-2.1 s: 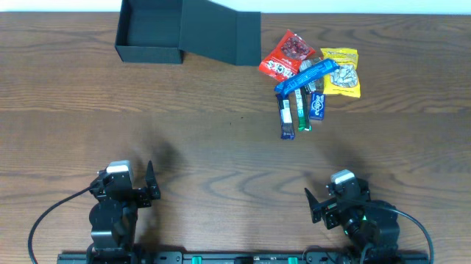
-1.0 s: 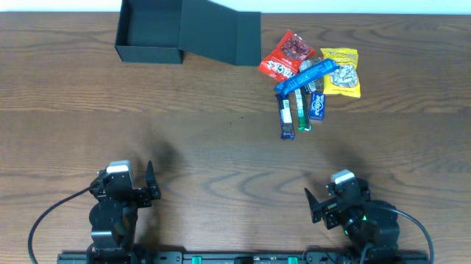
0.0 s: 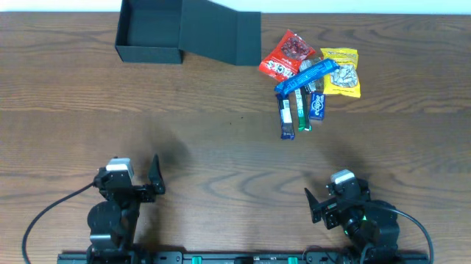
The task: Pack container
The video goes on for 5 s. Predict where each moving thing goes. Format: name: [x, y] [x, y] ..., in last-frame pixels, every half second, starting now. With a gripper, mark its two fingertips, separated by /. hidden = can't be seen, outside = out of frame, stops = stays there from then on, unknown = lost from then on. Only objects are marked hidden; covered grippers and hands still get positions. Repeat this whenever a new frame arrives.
black box with hinged lid: [187, 32] [187, 32] [187, 32] [187, 32] [187, 32] [188, 41] [191, 55] [193, 60] stops
robot's left gripper: [119, 159]/[155, 157] [112, 133]/[149, 127] [109, 59]/[142, 48] [113, 25]/[141, 14] [143, 31]/[171, 30] [147, 52]/[174, 54] [154, 70]/[183, 73] [155, 63]/[184, 65] [127, 18]/[162, 25] [90, 50]/[124, 51] [107, 69]/[136, 69]

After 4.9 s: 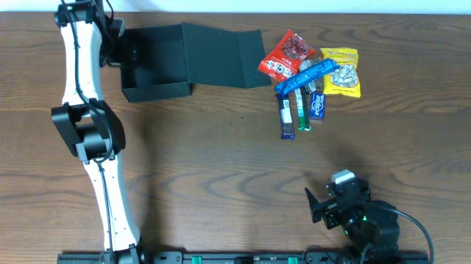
black box with hinged lid: [193, 60] [193, 60] [189, 62] [190, 57] [191, 50] [197, 67] [194, 87] [183, 85] [190, 84] [201, 84] [208, 87]
robot's left gripper: [104, 66]/[135, 67] [114, 73]/[124, 73] [120, 84]/[121, 84] [132, 93]/[132, 92] [136, 74]/[137, 74] [138, 90]/[139, 90] [132, 116]/[133, 116] [151, 135]/[151, 135] [190, 136]/[190, 135] [207, 137]/[207, 136] [218, 150]/[219, 120]

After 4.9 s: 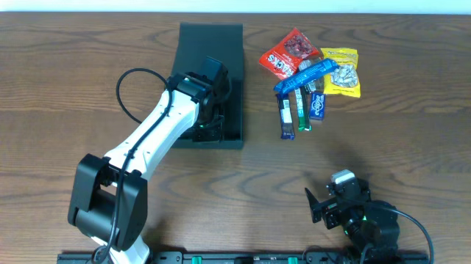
robot's left gripper: [218, 143]/[218, 128] [210, 145]/[226, 115] [147, 101]/[191, 98] [140, 105]/[184, 110] [141, 104]/[185, 109] [147, 94]/[191, 99] [161, 64]/[202, 69] [148, 64]/[188, 66] [126, 61]/[166, 59] stops
robot's right gripper: [307, 190]/[342, 175] [308, 190]/[342, 175] [308, 190]/[342, 175] [308, 190]/[342, 175] [307, 178]/[342, 166] [310, 163]/[326, 166] [305, 105]/[329, 118] [307, 44]/[336, 65] [292, 55]/[318, 75] [293, 62]/[316, 83] [295, 67]/[313, 83]

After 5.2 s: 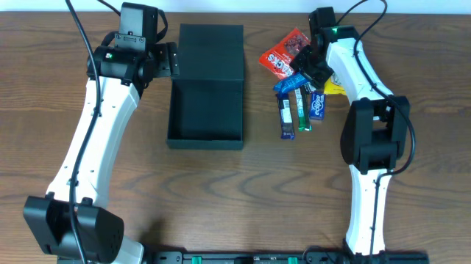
long bright blue cookie pack: [307, 77] [306, 77] [283, 75] [251, 72] [232, 99] [231, 112] [233, 113] [233, 113] [235, 113] [239, 113] [239, 113]
robot's left gripper: [128, 61]/[167, 58] [128, 61]/[167, 58] [128, 60]/[167, 58] [93, 65]/[132, 58] [84, 68]/[123, 60] [89, 70]/[128, 61] stops
robot's right gripper: [297, 69]/[312, 82] [301, 73]/[310, 80] [304, 59]/[313, 65] [256, 61]/[267, 62] [220, 102]/[231, 99] [225, 113]/[235, 111] [217, 115]/[243, 113] [222, 95]/[223, 95] [224, 103]/[224, 103] [230, 104]/[230, 104] [245, 44]/[245, 44]

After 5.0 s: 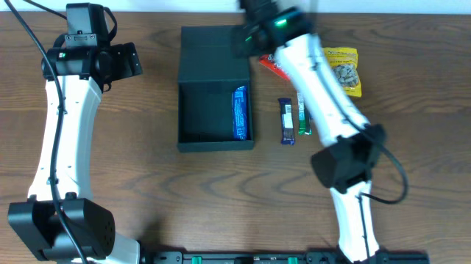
red Hacks candy bag: [289, 54] [289, 54] [287, 54] [285, 52] [285, 50] [286, 49] [284, 40] [220, 90] [211, 115] [215, 119] [216, 119]
robot's right gripper: [245, 44]/[245, 44] [294, 34]/[294, 35] [292, 45]/[307, 54] [290, 54]/[303, 63] [283, 52]/[296, 60] [292, 55]/[292, 55] [292, 43]/[292, 43] [224, 86]/[224, 86] [217, 115]/[217, 115] [218, 118]/[218, 118] [222, 123]/[227, 121]

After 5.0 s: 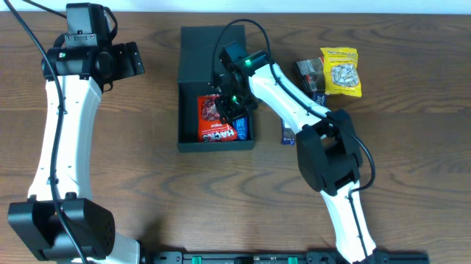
red Hacks candy bag: [216, 119] [217, 119] [216, 118] [215, 118] [214, 118] [210, 118] [210, 118] [209, 118] [205, 119] stops
robot's left gripper: [96, 70]/[134, 61] [96, 70]/[134, 61] [96, 70]/[134, 61] [96, 70]/[134, 61] [96, 70]/[134, 61] [97, 73]/[135, 64] [136, 101]/[157, 94] [165, 109]/[166, 109] [178, 106]/[179, 106] stops
robot's right gripper: [222, 123]/[228, 121] [225, 100]/[230, 98] [227, 116]/[227, 116] [229, 117]/[229, 117] [224, 118]/[224, 118] [219, 116]/[219, 116] [219, 115]/[219, 115] [220, 115]/[220, 115] [213, 118]/[213, 118] [206, 120]/[206, 120] [218, 128]/[218, 128]

